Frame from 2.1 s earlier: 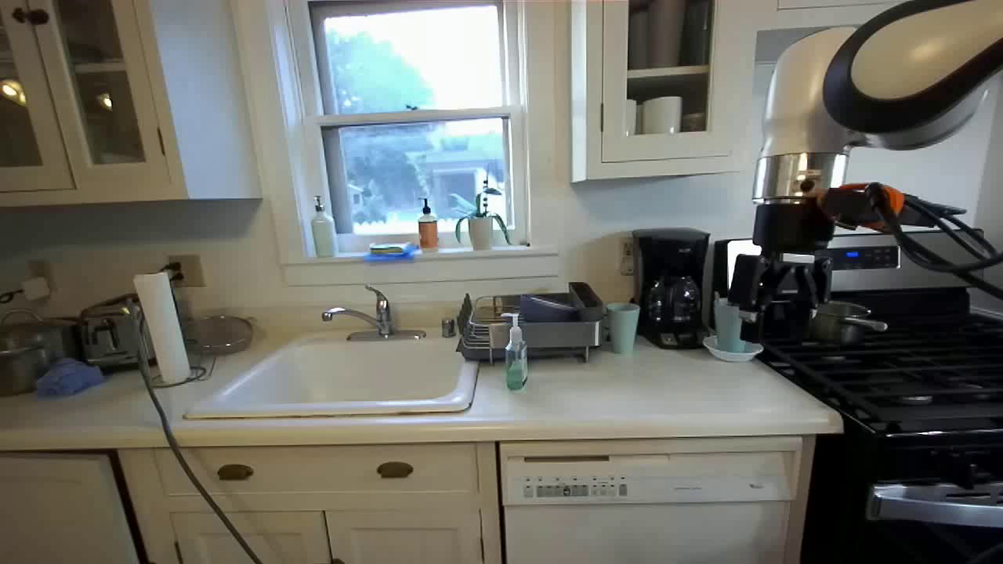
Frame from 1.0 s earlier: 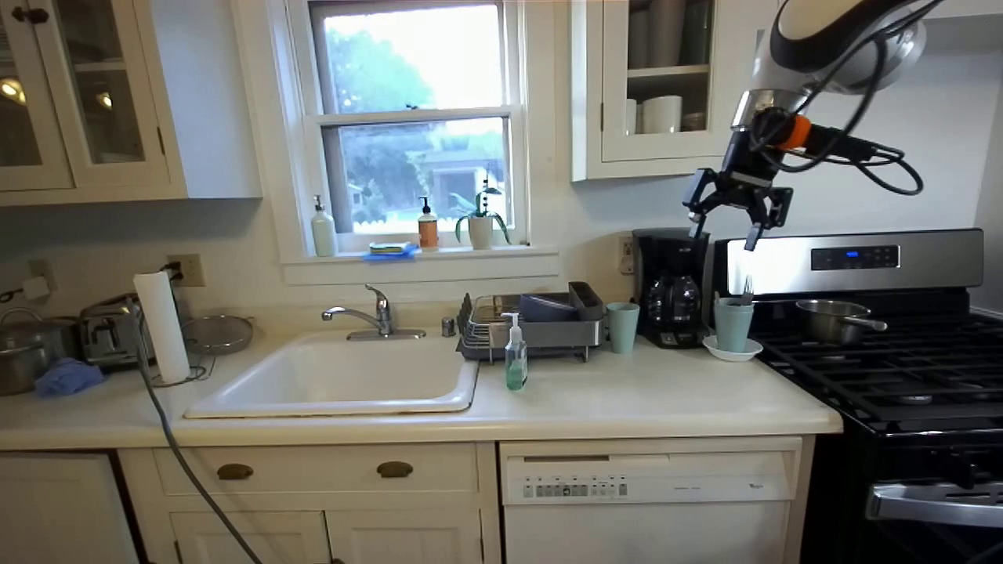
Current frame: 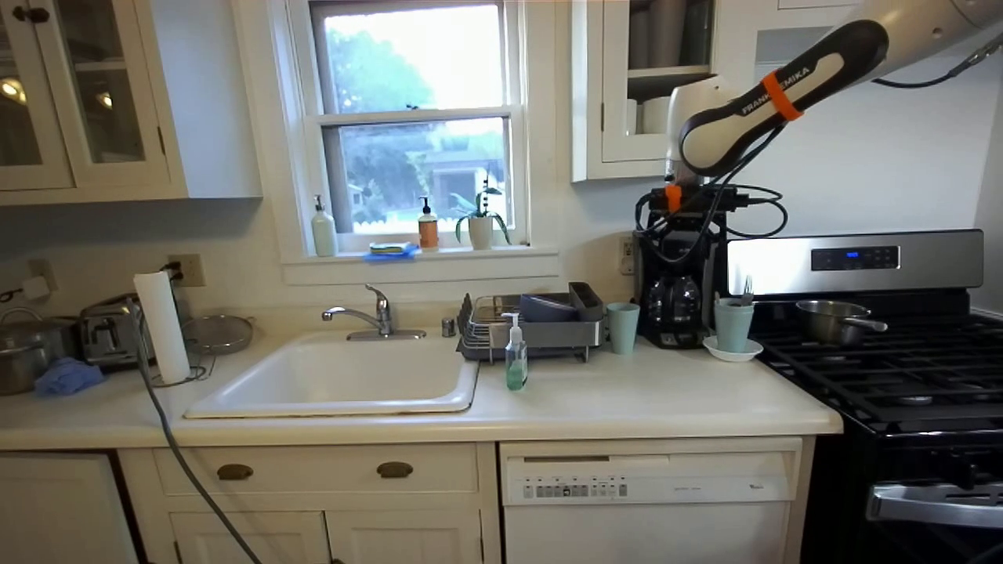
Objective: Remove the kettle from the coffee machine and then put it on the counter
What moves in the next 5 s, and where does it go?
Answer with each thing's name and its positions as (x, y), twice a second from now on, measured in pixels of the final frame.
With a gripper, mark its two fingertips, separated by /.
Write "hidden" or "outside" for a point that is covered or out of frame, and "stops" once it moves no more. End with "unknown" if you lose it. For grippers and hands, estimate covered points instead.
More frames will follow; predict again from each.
gripper: (706, 256)/(663, 254) (714, 248)/(673, 251) (712, 250)/(670, 253) (709, 255)/(670, 258) (695, 263)/(658, 265) (690, 275)/(654, 276) (685, 280)/(651, 282) (685, 286)/(652, 288) stops

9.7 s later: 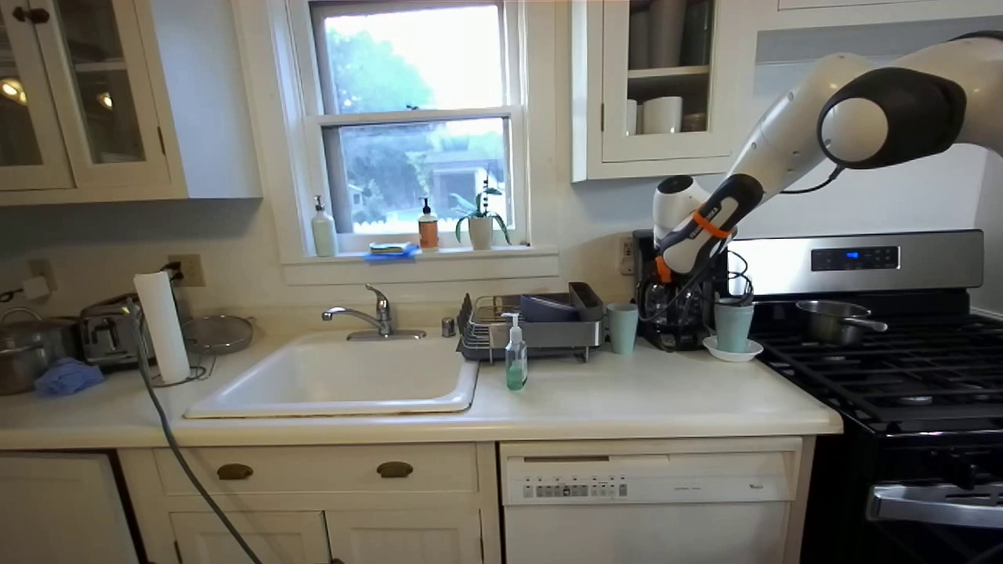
glass coffee carafe with black handle: (671, 306) (671, 306) (672, 311) (675, 319) (677, 327) (679, 336) (668, 345) (657, 354) (648, 359) (644, 353) (629, 350)
gripper: (678, 292)/(666, 291) (679, 295)/(667, 295) (680, 303)/(667, 303) (684, 311)/(671, 311) (695, 320)/(681, 321) (700, 331)/(687, 333) (702, 338)/(689, 342) (689, 341)/(680, 347) (669, 341)/(661, 346) (671, 340)/(664, 345) (656, 337)/(650, 343)

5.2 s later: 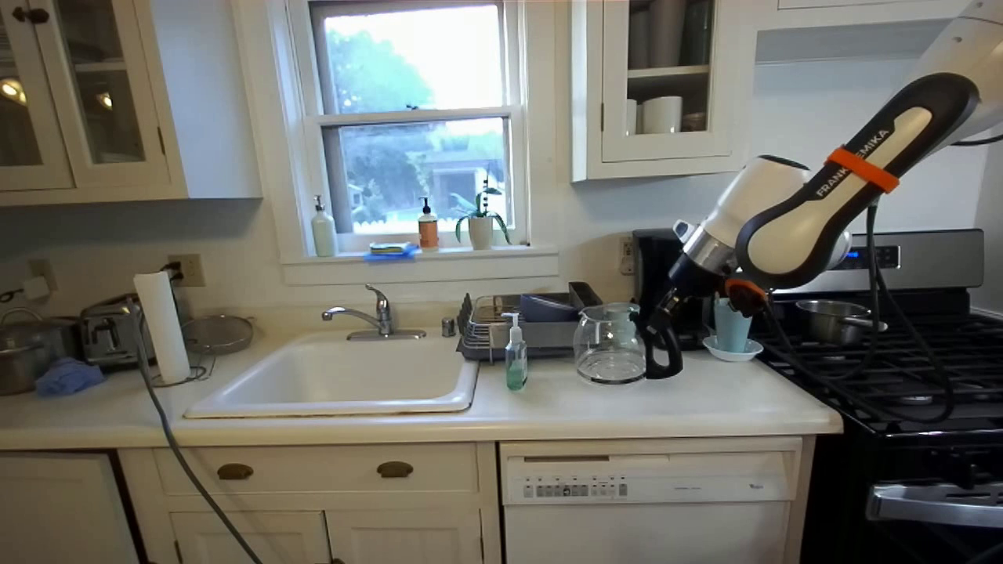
glass coffee carafe with black handle: (621, 346) (606, 332) (602, 329) (599, 331) (595, 335) (591, 340) (586, 343) (578, 344) (570, 345) stops
gripper: (649, 332)/(644, 338) (635, 316)/(630, 322) (631, 314)/(627, 318) (628, 314)/(624, 318) (628, 320)/(624, 324) (624, 326)/(620, 331) (605, 333)/(601, 337) (597, 328)/(593, 332) (594, 331)/(591, 336) stops

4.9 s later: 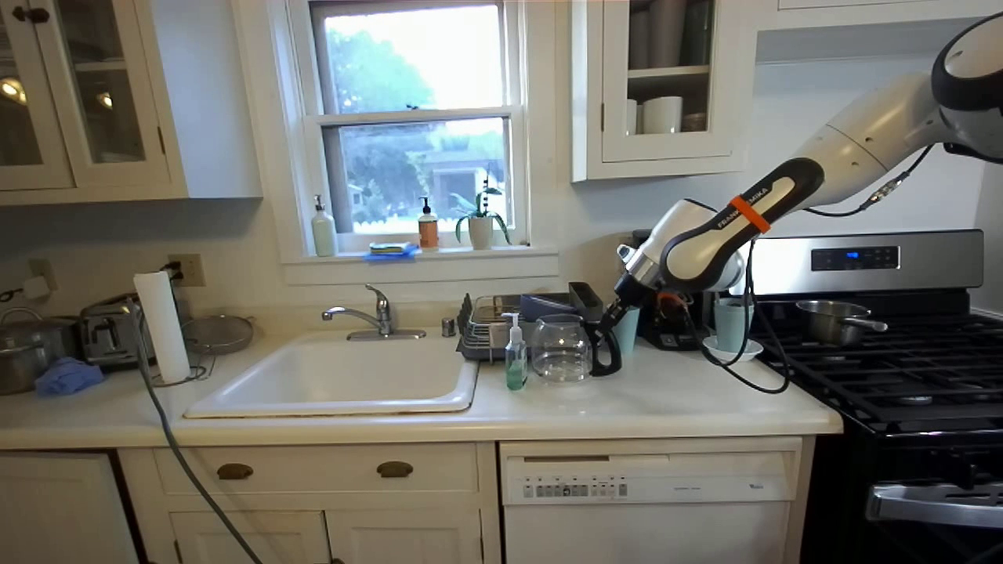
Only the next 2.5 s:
gripper: (595, 337)/(592, 341) (595, 339)/(592, 344) (594, 341)/(591, 345) (594, 334)/(589, 342) (601, 334)/(592, 344) (632, 326)/(617, 332)

